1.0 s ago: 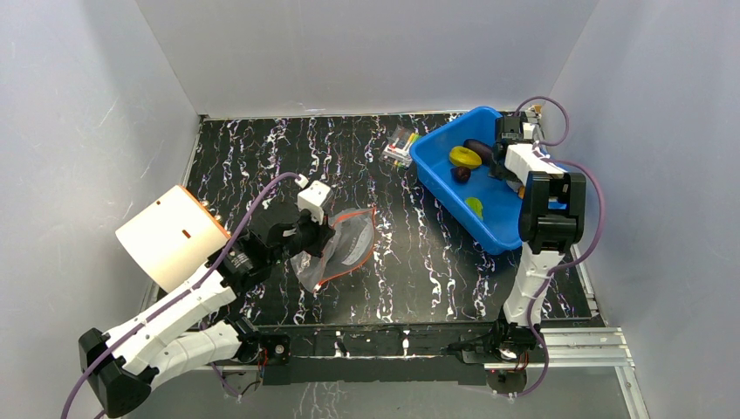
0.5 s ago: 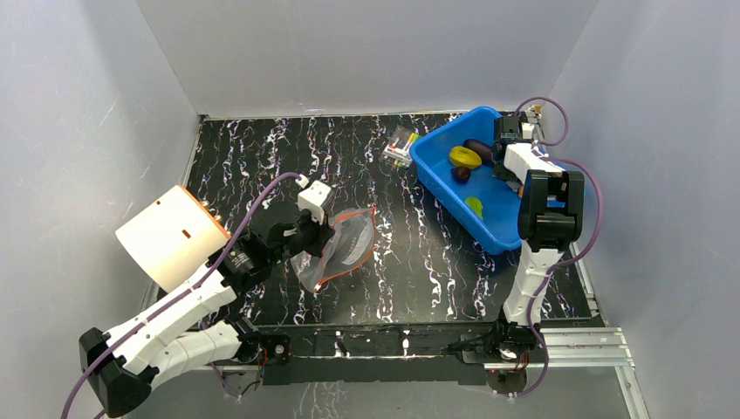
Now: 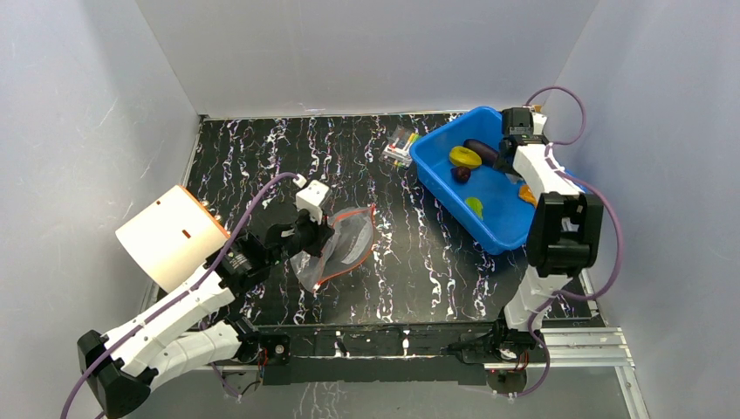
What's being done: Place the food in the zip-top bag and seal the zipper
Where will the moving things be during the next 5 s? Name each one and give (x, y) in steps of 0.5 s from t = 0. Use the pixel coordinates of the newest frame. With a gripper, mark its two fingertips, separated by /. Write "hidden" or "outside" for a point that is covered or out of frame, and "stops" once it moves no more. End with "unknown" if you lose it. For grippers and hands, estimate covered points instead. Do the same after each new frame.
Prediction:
clear zip-top bag with orange zipper: (335, 245) (338, 213) (342, 209) (344, 221) (341, 226) (342, 228) (340, 229) (337, 238) (335, 244) stops
small beige egg-shaped food: hidden hidden (404, 183) (360, 214) (362, 217) (341, 233) (327, 244) stops
robot's left gripper: (334, 229)/(334, 229) (333, 202)/(333, 202) (331, 191)/(331, 191) (345, 204)/(345, 204) (342, 207)/(342, 207) (340, 211)/(340, 211) (334, 213)/(334, 213) (336, 223)/(336, 223) (334, 233)/(334, 233) stops
robot's right gripper: (507, 170)/(519, 173) (473, 150)/(485, 154) (405, 183)/(415, 185) (357, 221)/(366, 222) (359, 222)/(371, 223) (355, 223)/(376, 220) (369, 194)/(391, 186) (426, 153)/(451, 149) (462, 157)/(484, 152) (448, 168)/(468, 155) (451, 160)/(474, 144)

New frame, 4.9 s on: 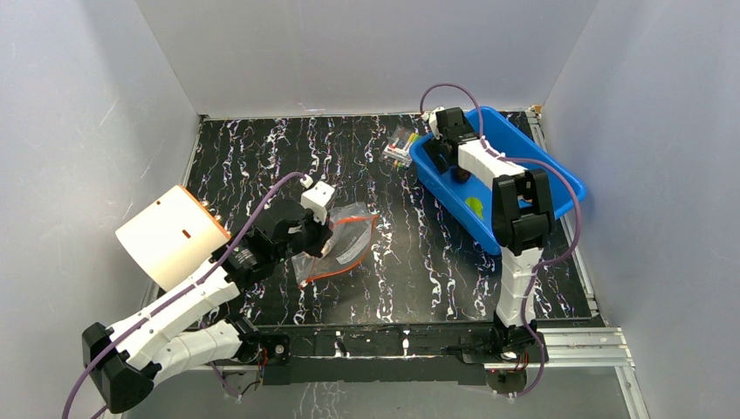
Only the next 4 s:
clear zip-top bag with orange zipper: (335, 245) (334, 244) (334, 243) (333, 243) (333, 243) (332, 243) (335, 234) (339, 229) (339, 228)
yellow star fruit: hidden hidden hidden hidden hidden hidden (437, 139) (401, 166) (373, 191)
robot's left gripper: (332, 232)/(332, 232) (329, 231)/(329, 231) (329, 231)/(329, 231) (328, 230)/(328, 230) (328, 230)/(328, 230) (328, 229)/(328, 229) (334, 217)/(334, 217) (344, 211)/(344, 211) (350, 207)/(350, 207)
robot's right gripper: (448, 163)/(471, 148) (454, 161)/(476, 146) (450, 167)/(469, 153) (453, 164)/(466, 156) (460, 164)/(472, 158) (464, 151)/(476, 146) (441, 150)/(454, 145) (386, 188)/(396, 181) (365, 206)/(374, 204)

